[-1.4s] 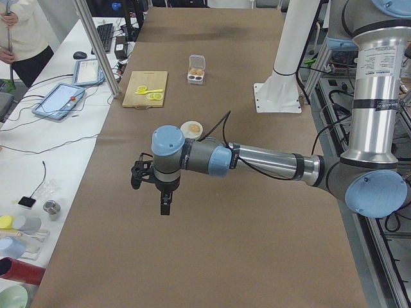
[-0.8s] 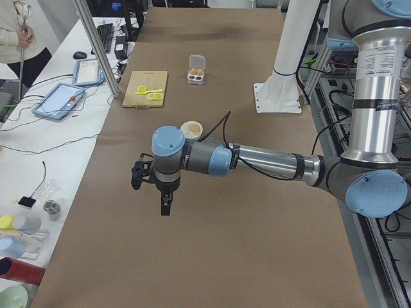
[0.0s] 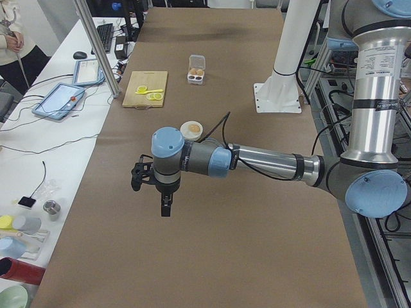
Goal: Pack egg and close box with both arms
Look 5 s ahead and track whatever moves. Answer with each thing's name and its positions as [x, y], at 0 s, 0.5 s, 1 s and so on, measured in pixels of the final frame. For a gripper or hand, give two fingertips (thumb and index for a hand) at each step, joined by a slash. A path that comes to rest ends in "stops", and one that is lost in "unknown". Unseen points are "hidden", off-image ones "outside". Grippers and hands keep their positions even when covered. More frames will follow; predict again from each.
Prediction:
reacher tool with green handle: [17, 55] [22, 51] [28, 48] [31, 46] [30, 46] [30, 45] [30, 43] [30, 41] [31, 40] [31, 38] [32, 37]
hand on the left: [15, 38]/[19, 44] [22, 34]/[26, 39] [29, 30]/[33, 34] [33, 27]/[36, 31] [32, 27]/[36, 31] [33, 25]/[37, 29] [34, 23]/[38, 26] [35, 21]/[39, 24] [36, 22]/[40, 25] stops
hand on the right: [13, 33]/[17, 42] [21, 29]/[24, 38] [30, 25]/[31, 33] [34, 23]/[34, 31] [34, 23]/[34, 30] [35, 22]/[35, 30] [36, 22]/[35, 29] [37, 20]/[36, 27] [36, 16]/[34, 22] [36, 12]/[33, 16] [36, 14]/[33, 17]
robot's left gripper: [167, 214]/[169, 191] [167, 214]/[169, 191] [167, 214]/[169, 192] [168, 215]/[170, 193] [165, 205]/[169, 183] [161, 178]/[166, 158] [165, 140]/[168, 124] [181, 128]/[182, 115] [187, 126]/[188, 115] [191, 129]/[192, 118] [191, 131]/[193, 122]

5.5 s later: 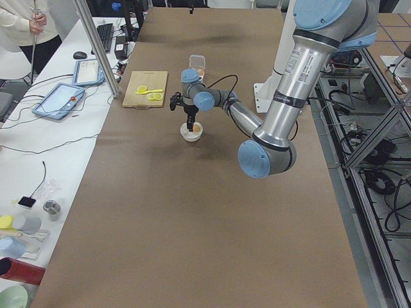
reacher tool with green handle: [34, 35] [35, 34] [35, 32] [34, 29] [34, 27] [35, 21] [37, 14] [38, 12] [35, 25] [32, 38] [30, 50]
hand on the left: [39, 25]/[43, 29] [39, 26]/[44, 29] [39, 26]/[43, 30] [38, 26]/[43, 31] [37, 26]/[42, 31] [32, 27]/[37, 33] [25, 28]/[30, 34] [20, 28]/[25, 35] [18, 27]/[23, 32] [17, 25]/[21, 30] [16, 24]/[20, 29]
hand on the right: [37, 15]/[33, 19] [37, 15]/[33, 19] outside outside outside outside outside outside outside outside [24, 36]/[24, 43]

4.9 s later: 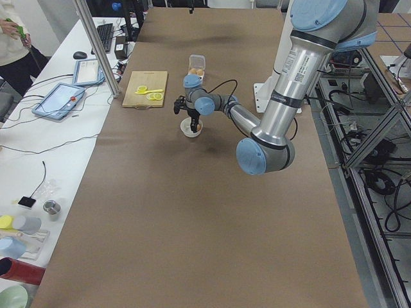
brown egg: [196, 127] [196, 127] [195, 122] [191, 106] [188, 91] [193, 77] [193, 74] [192, 71] [191, 70] [191, 72] [191, 75]
reacher tool with green handle: [30, 49] [35, 56] [38, 61] [38, 61] [37, 62] [40, 61] stops
hand on the left: [15, 24]/[19, 28] [17, 28]/[23, 34] [19, 31]/[26, 38] [19, 33]/[26, 42] [19, 35]/[25, 45] [21, 35]/[27, 45] [22, 35]/[28, 44] stops
robot's left gripper: [195, 133]/[197, 125] [195, 132]/[197, 126] [194, 129]/[195, 123] [190, 116]/[191, 109] [190, 96]/[190, 89] [195, 82]/[195, 75] [193, 73]/[193, 66] stops

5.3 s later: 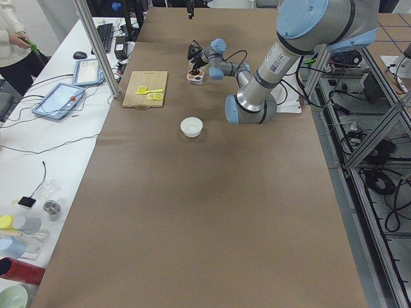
robot's left gripper: [190, 74]/[192, 64] [181, 84]/[184, 72] [169, 86]/[171, 71] [158, 80]/[160, 63] [155, 80]/[157, 63] [155, 80]/[156, 63] [155, 84]/[156, 67] [155, 85]/[156, 68] [151, 91]/[152, 73] [146, 116]/[149, 98] [139, 153]/[146, 135]
robot's right gripper: [191, 19]/[192, 17] [187, 22]/[189, 19] [188, 33]/[190, 31] [193, 48]/[196, 46] [197, 55]/[201, 54] [201, 62]/[201, 62] [199, 63]/[199, 63] [197, 66]/[197, 66] [190, 59]/[190, 59] [182, 44]/[185, 41] [184, 29]/[185, 21]

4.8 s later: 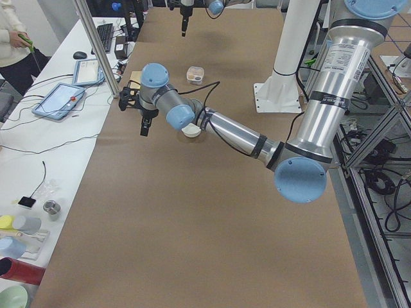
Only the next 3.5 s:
hand on the left: [22, 33]/[29, 42] [23, 33]/[29, 43] [22, 33]/[28, 43] [19, 32]/[25, 41] [18, 31]/[20, 38] [18, 31]/[21, 39] [19, 32]/[23, 40] [20, 33]/[26, 42]
robot's left gripper: [144, 134]/[148, 116] [137, 178]/[146, 159] [146, 207]/[153, 185] [153, 219]/[158, 196] stops
robot's right gripper: [183, 37]/[184, 31] [189, 19]/[188, 12] [199, 5]/outside [209, 3]/outside [208, 5]/[208, 1] [204, 3]/outside stops

